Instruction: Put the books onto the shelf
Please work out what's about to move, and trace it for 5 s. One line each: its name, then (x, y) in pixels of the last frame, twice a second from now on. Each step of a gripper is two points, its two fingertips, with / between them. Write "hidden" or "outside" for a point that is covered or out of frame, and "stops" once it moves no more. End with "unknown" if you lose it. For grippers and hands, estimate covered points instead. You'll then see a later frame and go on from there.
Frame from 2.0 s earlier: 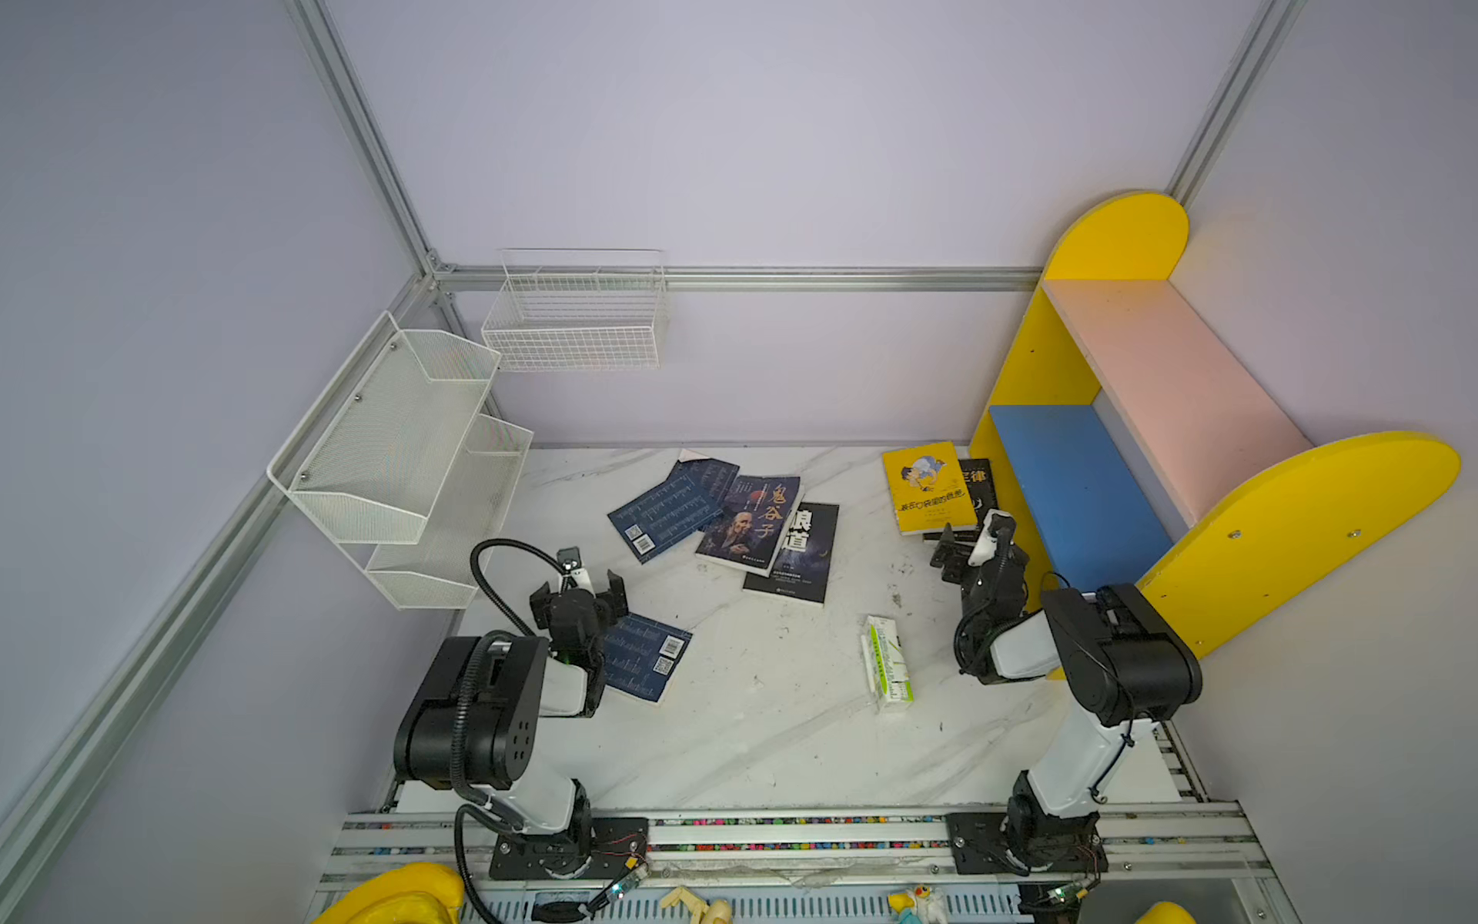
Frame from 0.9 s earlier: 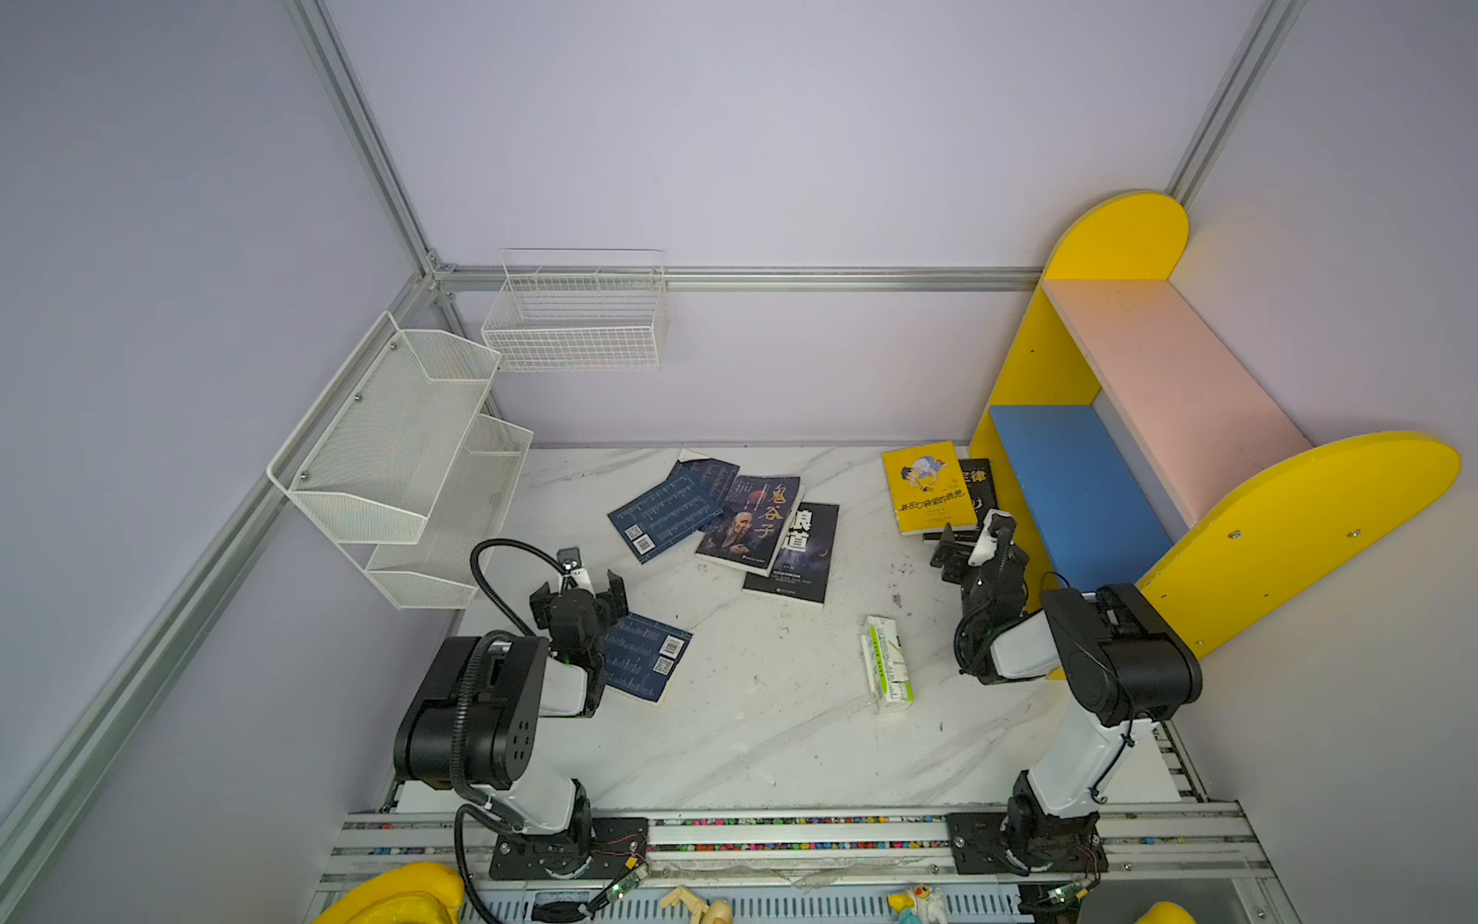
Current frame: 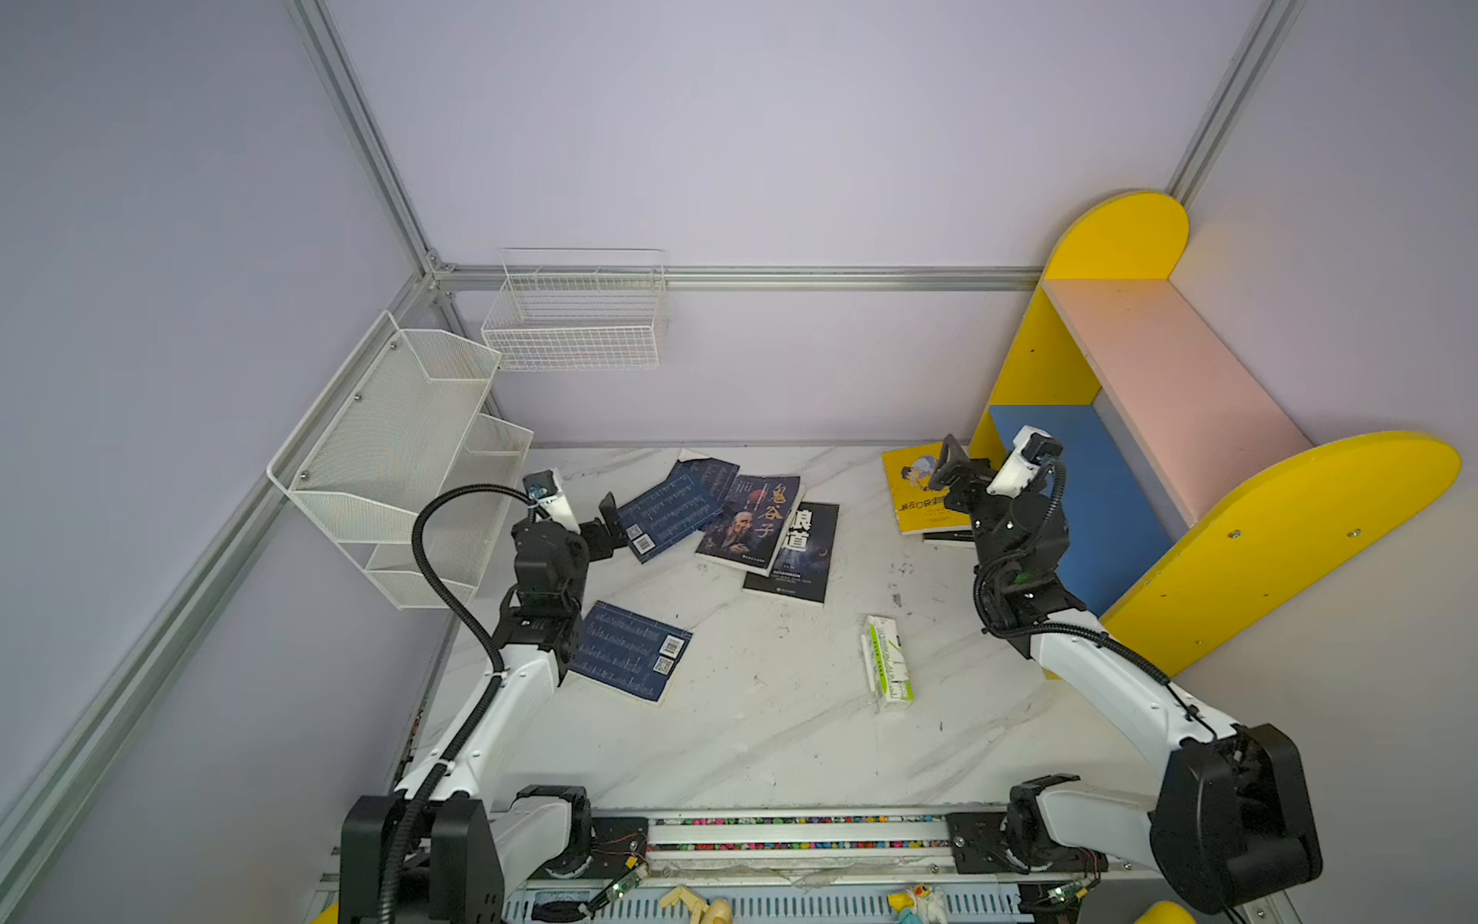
dark book with portrait cover: (751, 522) (751, 522) (751, 522) (751, 522) (754, 521) (759, 520) (764, 515) (764, 529) (764, 534) (774, 529) (789, 486)
robot's left gripper: (550, 511)/(611, 499) (669, 523)/(708, 500) (685, 547)/(720, 516) (681, 552)/(723, 531) (707, 544)/(745, 525) (732, 530)/(760, 504) (745, 530)/(763, 516) (742, 538)/(766, 522) (743, 545)/(763, 533) (751, 544)/(756, 542) (774, 505)/(777, 502)
robot's right gripper: (947, 440)/(1002, 455) (763, 481)/(808, 487) (812, 456)/(853, 481) (775, 519)/(811, 535) (757, 517)/(788, 533) (780, 522)/(792, 532) (783, 533)/(793, 540) (782, 534)/(795, 541) (784, 534)/(797, 541) (784, 526)/(801, 536) (849, 457)/(868, 485)

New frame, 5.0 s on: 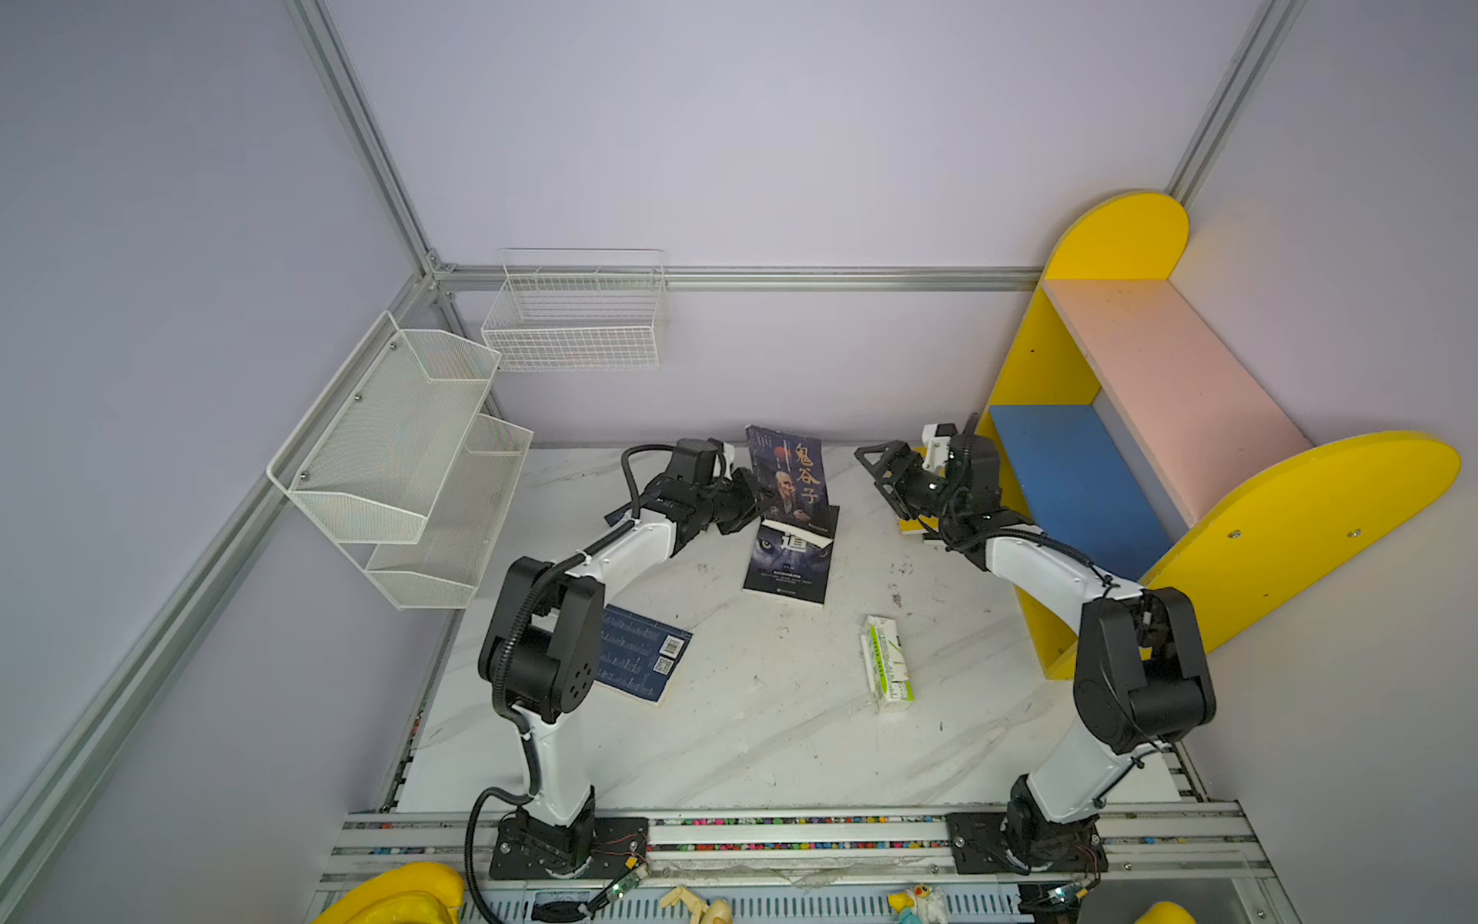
dark book with portrait cover: (790, 483) (812, 411) (827, 405) (826, 403) (854, 410) (965, 421) (1022, 430) (1042, 437) stops
robot's left gripper: (776, 499)/(779, 496) (803, 430)/(805, 426) (818, 432)/(820, 427) (821, 430)/(823, 426) (818, 434)/(821, 427) (775, 433)/(791, 405) (744, 435)/(767, 408) (702, 451)/(727, 424) (698, 462)/(723, 434) stops
robot's right gripper: (854, 454)/(872, 483) (845, 474)/(852, 506) (831, 455)/(832, 481) (824, 442)/(822, 458) (821, 445)/(820, 450) (924, 463)/(924, 468) (1001, 464)/(1003, 470) (1017, 450)/(1019, 456) (1037, 447)/(1038, 454) (1027, 453)/(1028, 459) (1037, 449)/(1040, 466)

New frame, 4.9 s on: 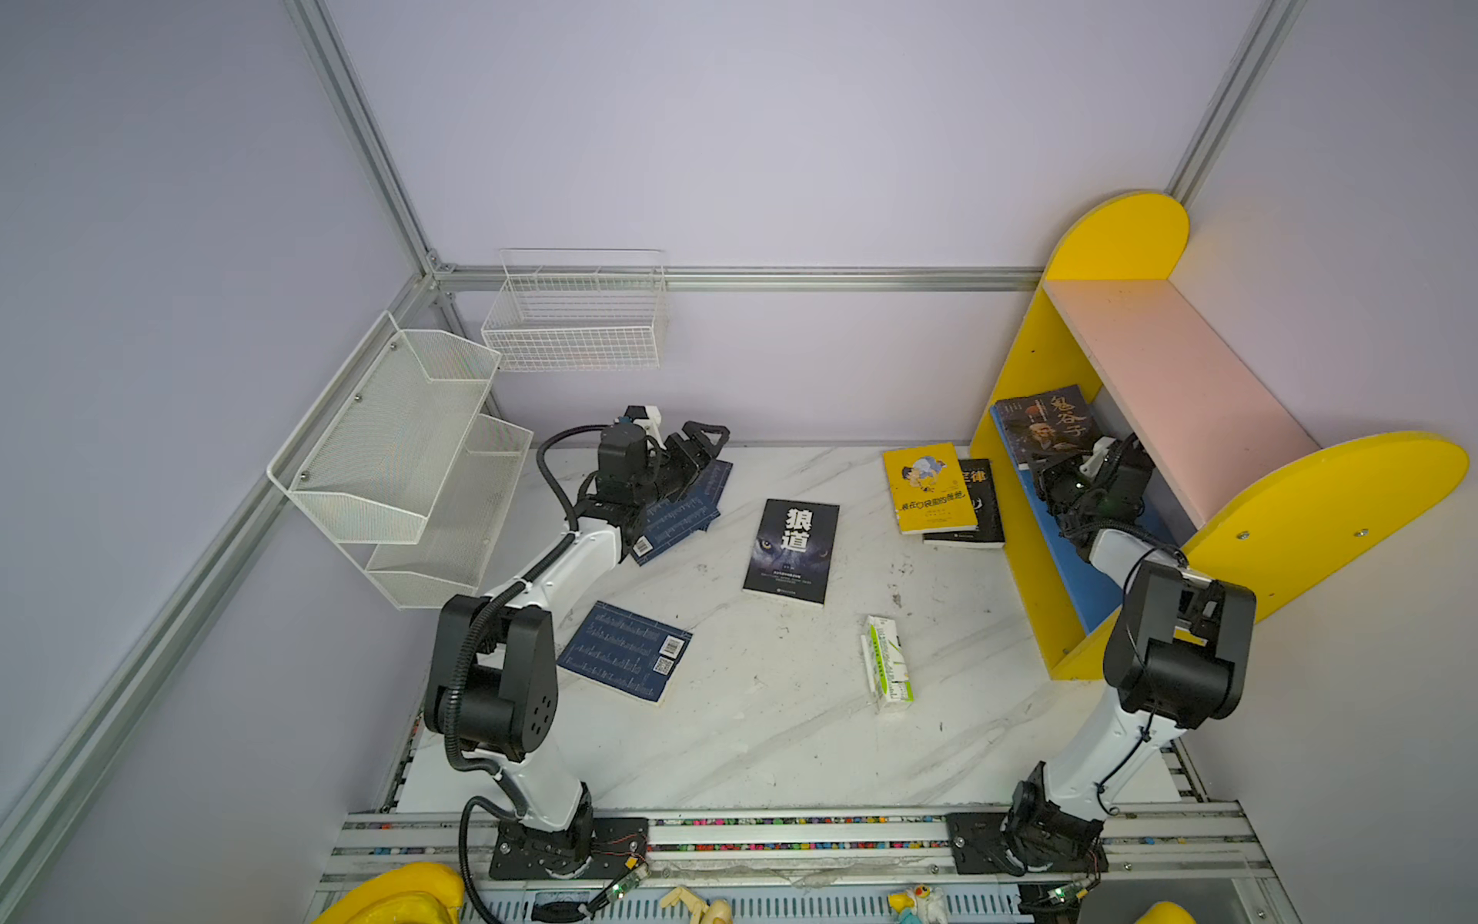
dark book with white title: (792, 550) (792, 550) (792, 550) (792, 550) (792, 550) (792, 547) (795, 538) (786, 531) (780, 495) (774, 428) (777, 396)
robot's left gripper: (706, 461)/(727, 431) (705, 476)/(725, 445) (709, 477)/(728, 446) (709, 488)/(732, 455) (727, 529)/(766, 508) (736, 557)/(776, 540) (780, 544)/(803, 519) (776, 545)/(789, 526) (767, 545)/(771, 541) (770, 430)/(774, 426) (777, 405)/(779, 401)
robot's right gripper: (1031, 452)/(1033, 459) (1042, 448)/(1045, 474) (1052, 459)/(1057, 489) (1038, 455)/(1046, 485) (864, 491)/(885, 512) (810, 537)/(830, 548) (802, 525)/(820, 532) (796, 530)/(813, 536) (798, 517)/(819, 528) (832, 451)/(837, 480) (794, 436)/(790, 460)

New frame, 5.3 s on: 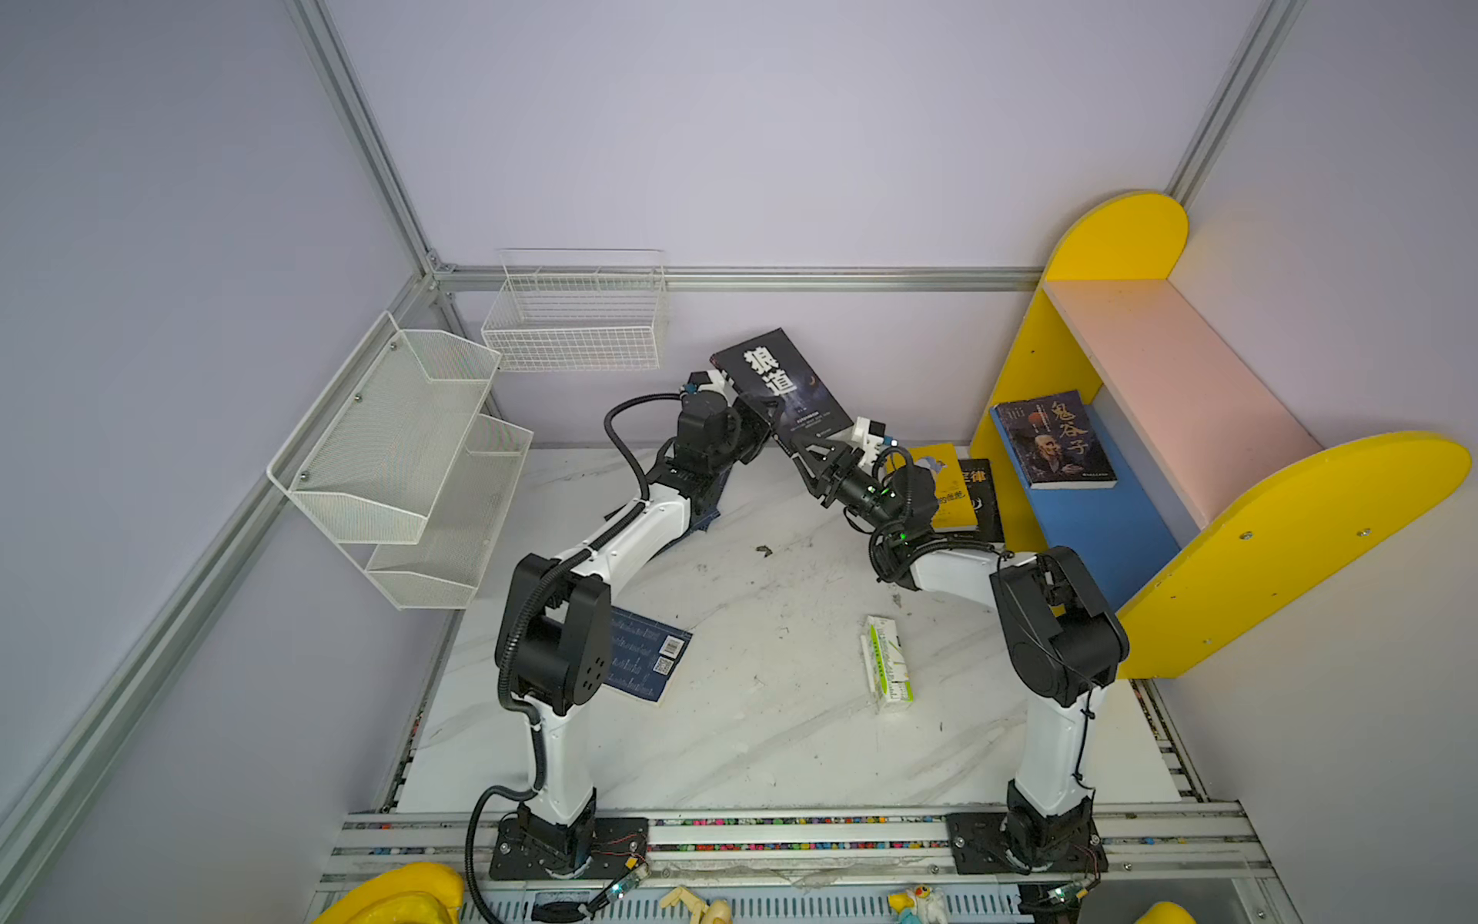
dark book with white title: (781, 390) (793, 393) (913, 381) (1020, 398) (1062, 432) stops
robot's left gripper: (781, 404)/(783, 400) (781, 398)/(784, 392) (718, 431)/(746, 397) (690, 460)/(721, 425) (692, 465)/(724, 430) (702, 474)/(733, 439) (705, 475)/(734, 440) (711, 478)/(738, 441) (714, 477)/(740, 441) (723, 500)/(751, 463) (740, 514)/(771, 482)
robot's right gripper: (792, 439)/(789, 450) (793, 432)/(791, 437) (917, 435)/(918, 440) (996, 439)/(997, 444) (1038, 462)/(1039, 468) (1036, 454)/(1037, 460) (1037, 456)/(1039, 469) (1047, 444)/(1052, 473) (1050, 450)/(1056, 479) (1016, 460)/(1030, 492) (916, 467)/(954, 492)

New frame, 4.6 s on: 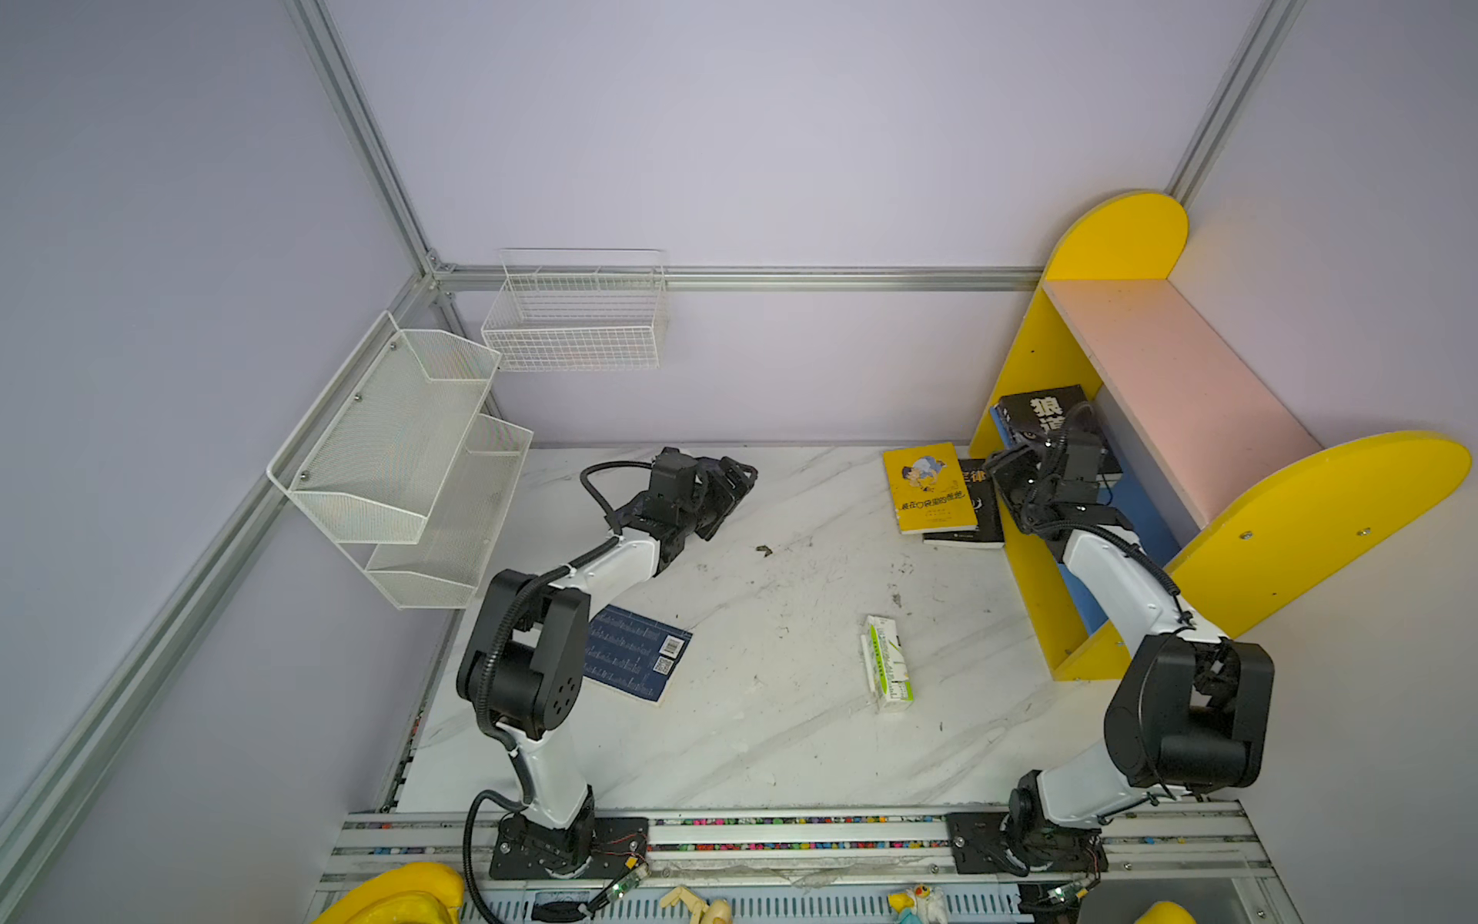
yellow book: (928, 487) (928, 487) (928, 487) (847, 484) (816, 479) (818, 484) (817, 498) (797, 530) (794, 522) (790, 505) (787, 450)
robot's left gripper: (727, 507)/(755, 471) (740, 515)/(772, 484) (737, 519)/(770, 489) (745, 527)/(777, 498) (742, 498)/(776, 473) (753, 472)/(784, 449) (800, 528)/(828, 500) (767, 556)/(787, 528) (791, 534)/(800, 521) (784, 542)/(787, 539) (790, 444)/(793, 441)
robot's right gripper: (993, 455)/(1010, 485) (915, 469)/(954, 492) (939, 463)/(980, 480) (858, 491)/(889, 497) (828, 483)/(857, 492) (821, 486)/(847, 498) (823, 486)/(848, 493) (805, 523)/(828, 526) (796, 515)/(816, 520) (816, 505)/(844, 519) (846, 471)/(851, 500)

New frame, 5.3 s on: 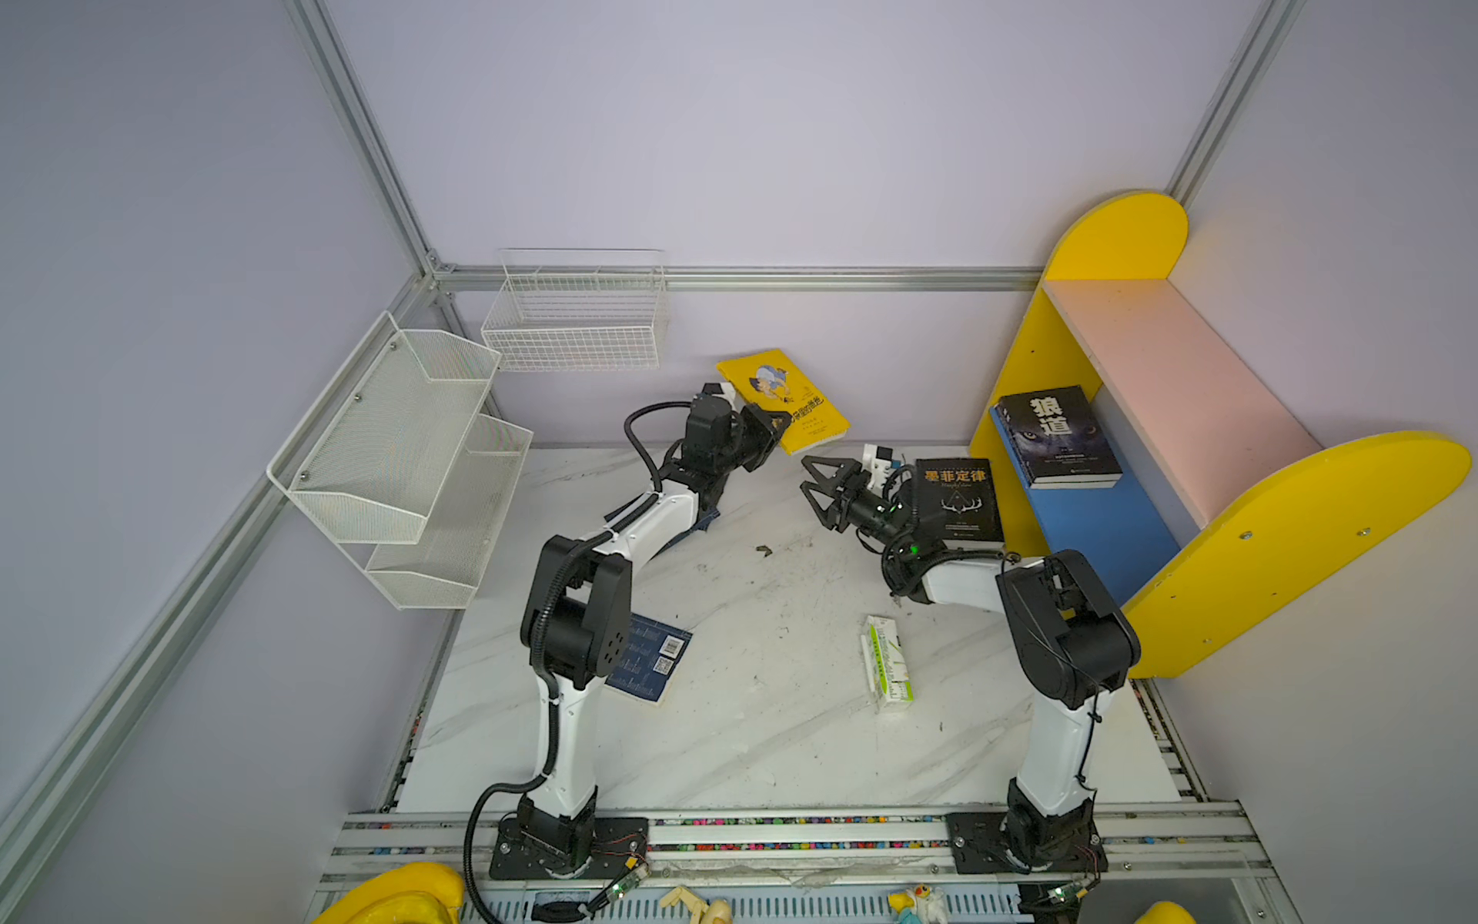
yellow book: (783, 400) (783, 393) (783, 395) (925, 399) (1027, 390) (1065, 417) stops
robot's left gripper: (788, 419)/(790, 415) (790, 410)/(791, 406) (790, 411)/(792, 406) (733, 434)/(746, 401) (726, 451)/(740, 418) (728, 454)/(742, 422) (730, 458)/(743, 425) stops
robot's right gripper: (806, 460)/(804, 484) (795, 427)/(792, 440) (789, 432)/(788, 437) (901, 435)/(901, 440) (1017, 426)/(1018, 431) (1034, 435)/(1035, 441) (1035, 435)/(1036, 441) (1036, 439)/(1038, 445) (1033, 437)/(1034, 444) (1033, 431)/(1037, 454) (1044, 436)/(1049, 468)

